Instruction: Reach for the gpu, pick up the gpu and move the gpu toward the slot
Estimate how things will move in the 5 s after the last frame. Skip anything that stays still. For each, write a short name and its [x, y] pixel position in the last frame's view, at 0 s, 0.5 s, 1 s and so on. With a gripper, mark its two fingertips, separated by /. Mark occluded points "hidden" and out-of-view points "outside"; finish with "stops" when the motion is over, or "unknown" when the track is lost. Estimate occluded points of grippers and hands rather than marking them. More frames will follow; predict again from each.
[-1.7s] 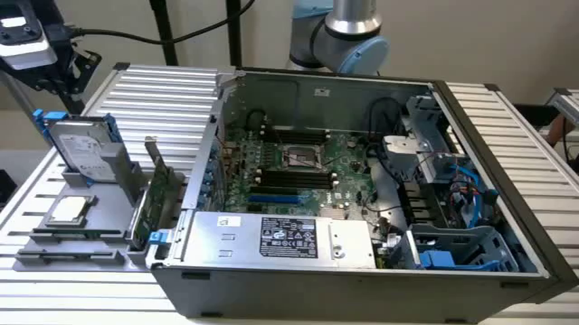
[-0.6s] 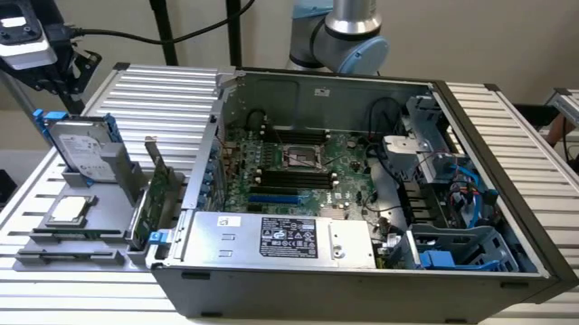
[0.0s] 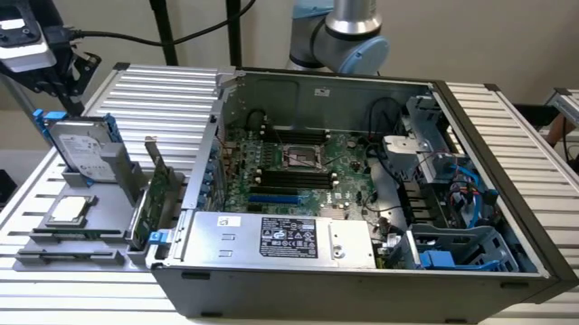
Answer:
black two-finger gripper: [74, 116]/[80, 114] [77, 121]/[83, 120] [85, 127]/[92, 125] [96, 133]/[102, 131] [107, 140]/[113, 138] [115, 147]/[121, 145] [119, 156]/[126, 154] [121, 160]/[128, 158] stops

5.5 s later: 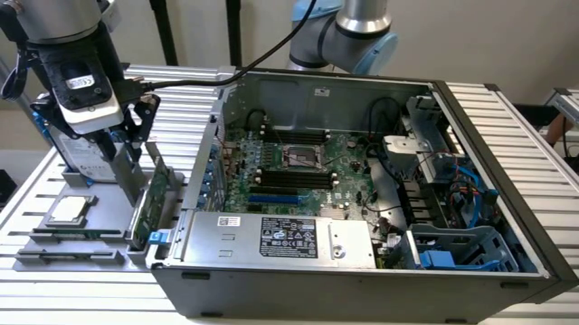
black two-finger gripper: [110, 160]/[138, 159] [112, 164]/[138, 163] [113, 168]/[139, 167] [116, 173]/[142, 172] [118, 178]/[144, 176] [120, 182]/[146, 180] [122, 186]/[147, 184] [124, 191]/[149, 188] [126, 194]/[150, 191] [128, 196]/[152, 194] [130, 199]/[153, 196]

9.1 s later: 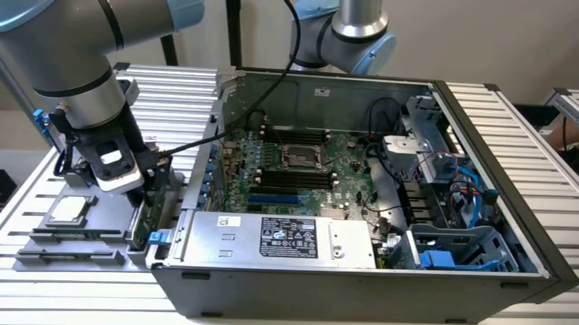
green graphics card: [149, 201] [149, 201] [149, 201] [149, 201] [148, 201] [148, 201] [147, 199] [146, 196] [145, 192] [142, 185] [139, 178]
black two-finger gripper: [138, 206]/[152, 203] [138, 206]/[152, 203] [138, 206]/[151, 203] [138, 206]/[151, 203] [138, 206]/[150, 203] [137, 205]/[150, 202] [136, 202]/[149, 200] [135, 199]/[149, 196] [134, 194]/[147, 191] [132, 187]/[145, 184] [129, 179]/[143, 176]

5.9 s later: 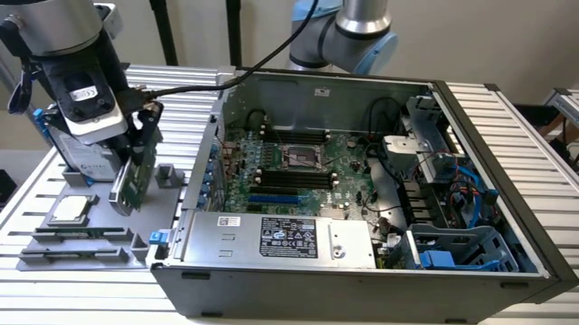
green graphics card: [135, 168] [135, 160] [136, 153] [138, 144] [143, 136] [151, 131] [160, 127] [177, 127] [194, 127] [211, 127] [229, 127]
black two-finger gripper: [126, 166]/[139, 163] [125, 158]/[139, 155] [126, 148]/[141, 145] [128, 136]/[144, 134] [132, 126]/[148, 124] [140, 118]/[157, 116] [150, 111]/[167, 110] [169, 111]/[186, 110] [188, 110]/[205, 111] [207, 109]/[224, 111] [225, 110]/[242, 112]

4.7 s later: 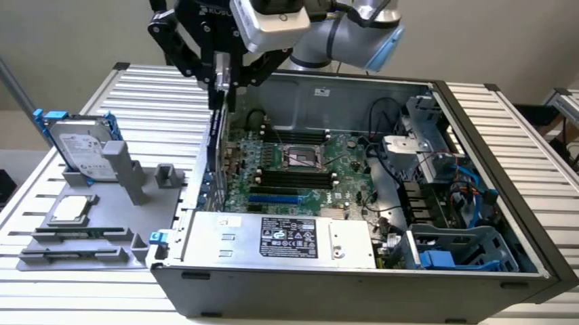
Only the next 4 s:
green graphics card: [218, 127] [237, 127] [251, 126] [264, 124] [281, 120] [295, 116] [306, 110] [317, 110] [323, 111]
black two-finger gripper: [214, 109]/[232, 111] [232, 111]/[249, 112] [246, 110]/[263, 112] [258, 108]/[275, 111] [275, 107]/[291, 110] [288, 104]/[305, 107] [300, 99]/[317, 102] [311, 99]/[327, 101] [316, 100]/[332, 103]

